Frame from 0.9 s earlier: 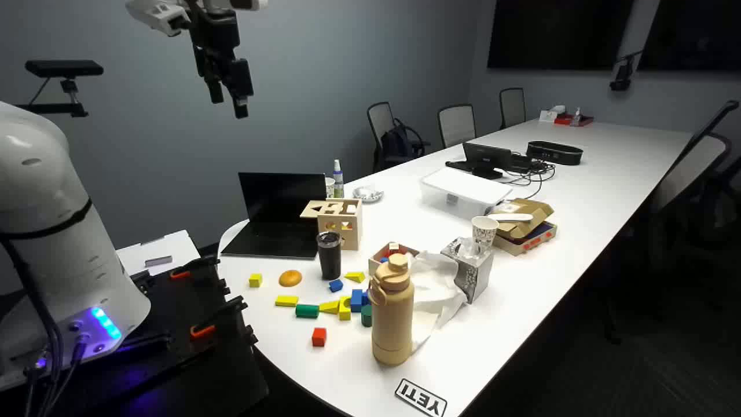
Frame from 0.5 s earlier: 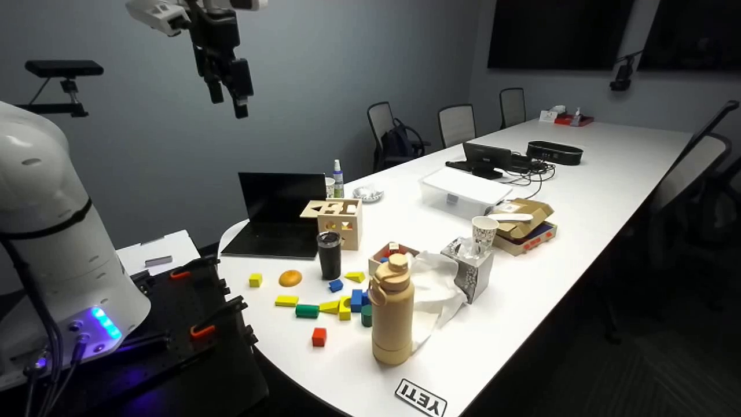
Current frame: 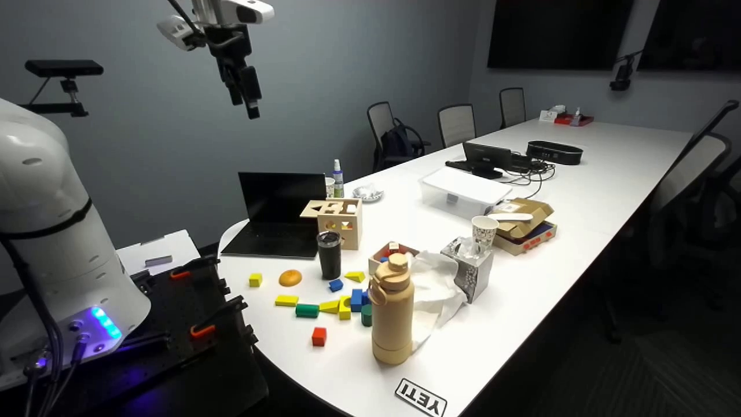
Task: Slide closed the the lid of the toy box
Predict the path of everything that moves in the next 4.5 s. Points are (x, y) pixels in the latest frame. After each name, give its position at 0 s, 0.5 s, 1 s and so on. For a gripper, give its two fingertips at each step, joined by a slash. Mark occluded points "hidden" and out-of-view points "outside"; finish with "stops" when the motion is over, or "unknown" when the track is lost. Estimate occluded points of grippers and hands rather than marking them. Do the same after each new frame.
gripper: (256, 117)/(240, 105) (261, 141)/(254, 132) (278, 174)/(273, 164) (281, 197)/(277, 186) (282, 206)/(280, 196) (287, 215)/(286, 206) (298, 217)/(297, 208) (306, 219)/(306, 211) (315, 217)/(315, 209) (318, 216)/(318, 208)

